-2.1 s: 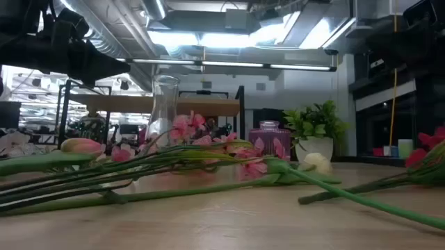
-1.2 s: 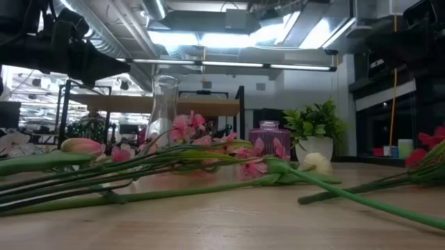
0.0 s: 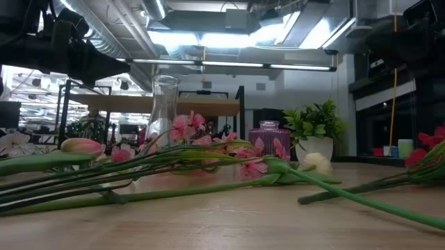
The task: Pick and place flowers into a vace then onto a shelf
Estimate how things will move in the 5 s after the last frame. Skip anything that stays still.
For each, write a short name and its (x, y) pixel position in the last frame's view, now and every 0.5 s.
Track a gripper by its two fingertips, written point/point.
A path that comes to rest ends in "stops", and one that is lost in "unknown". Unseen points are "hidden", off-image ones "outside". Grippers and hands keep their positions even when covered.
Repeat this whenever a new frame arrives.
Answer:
robot's left gripper: (130, 69)/(130, 69) (130, 69)/(130, 69) (130, 69)/(130, 69) (130, 69)/(130, 69) (130, 69)/(130, 69) (130, 69)/(130, 69) (130, 69)/(130, 69) (126, 63)/(126, 63) (126, 63)/(126, 63) (125, 62)/(125, 62) (121, 61)/(120, 60)

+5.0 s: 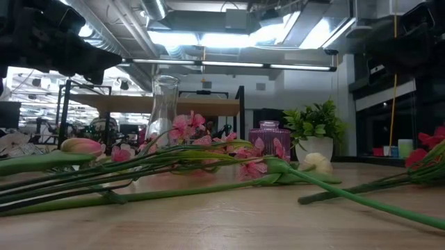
robot's left gripper: (121, 61)/(120, 60) (123, 63)/(123, 62) (127, 48)/(127, 47) (135, 34)/(135, 34) stops
robot's right gripper: (373, 39)/(373, 39) (369, 40)/(369, 41) (364, 19)/(364, 19) (342, 10)/(342, 10) (337, 20)/(337, 20) (340, 32)/(340, 32) (341, 3)/(340, 4) (367, 19)/(366, 19) (391, 33)/(391, 33) (393, 35)/(392, 36) (393, 34)/(389, 37)

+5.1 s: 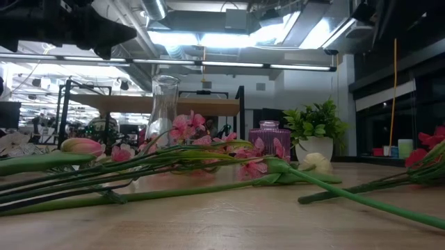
red flower bunch: (412, 169) (412, 169) (412, 169) (412, 169) (410, 171) (407, 174) (403, 177) (408, 147) (415, 120) (411, 92) (369, 62)
cream flower with long stem: (209, 186) (209, 186) (209, 186) (209, 186) (207, 186) (201, 186) (196, 185) stops
pink flower with thick green stem: (323, 184) (323, 184) (323, 184) (323, 184) (322, 185) (320, 186) (318, 187) stops
robot's left gripper: (136, 34)/(136, 34) (136, 39)/(136, 39) (136, 39)/(136, 39) (136, 39)/(136, 39) (136, 39)/(136, 39) (136, 39)/(136, 39) (136, 39)/(136, 39) (136, 39)/(136, 39) (136, 39)/(136, 39) (136, 37)/(136, 37) (148, 32)/(148, 31)
robot's right gripper: (394, 36)/(387, 42) (427, 105)/(400, 108) (431, 140)/(403, 139) (432, 146)/(404, 144) outside/(417, 174) outside/(423, 182) outside outside outside (412, 80)/(412, 80) (330, 62)/(330, 63)

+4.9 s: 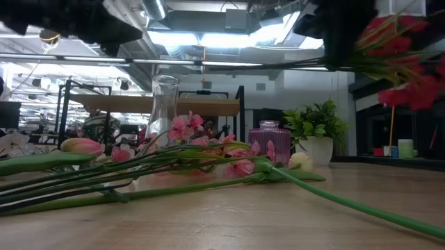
red flower bunch: (372, 62) (359, 62) (351, 61) (351, 61) (348, 62) (335, 61) (318, 56) (303, 53) (300, 52) (299, 51) (297, 51)
robot's left gripper: (143, 35)/(142, 35) (177, 16)/(177, 16) (195, 25)/(194, 23) (206, 17)/(202, 9) (217, 47)/(216, 39) (235, 54)/(235, 46) (237, 53)/(238, 41) (236, 54)/(237, 43) (235, 54)/(237, 43) (232, 57)/(234, 47) (231, 58)/(234, 48)
robot's right gripper: (338, 62)/(337, 62) (316, 69)/(316, 69) (316, 70)/(316, 70) (316, 70)/(315, 70) (313, 69)/(313, 69) (301, 68)/(301, 68) (281, 53)/(280, 53) (268, 53)/(268, 53) (267, 52)/(267, 52) (266, 51)/(266, 51) (261, 48)/(261, 48)

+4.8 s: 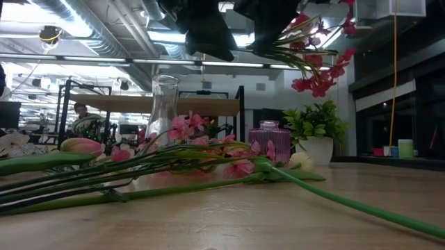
red flower bunch: (297, 51) (296, 51) (298, 45) (296, 40) (263, 16) (221, 10) (187, 9) (179, 11) (171, 12) (165, 15) (169, 19)
robot's left gripper: (232, 58)/(234, 48) (231, 57)/(232, 51) (230, 58)/(230, 57) (228, 51)/(228, 51) (207, 38)/(207, 37) (188, 28)/(188, 28) (172, 20)/(172, 20) outside outside outside (198, 3)/(198, 2)
robot's right gripper: (262, 50)/(262, 50) (260, 48)/(260, 48) (261, 44)/(255, 46) (266, 1)/(259, 6) outside outside outside (256, 11)/(256, 11) (257, 26)/(257, 26) stops

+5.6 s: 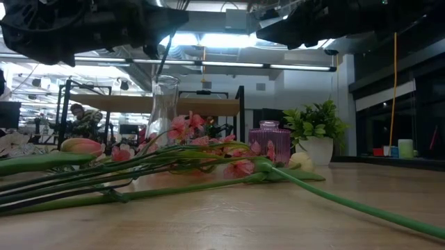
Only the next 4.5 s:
red flower bunch: (174, 24) (183, 26) (193, 27) (195, 27) (197, 29) (202, 33) (193, 36) stops
robot's left gripper: (189, 15)/(189, 15) (190, 26)/(190, 25) (197, 48)/(197, 48) (198, 47)/(197, 47) (198, 48)/(197, 45) (198, 47)/(197, 43) (191, 48)/(190, 44) (178, 64)/(177, 59) (174, 63)/(172, 58) (164, 58)/(160, 51)

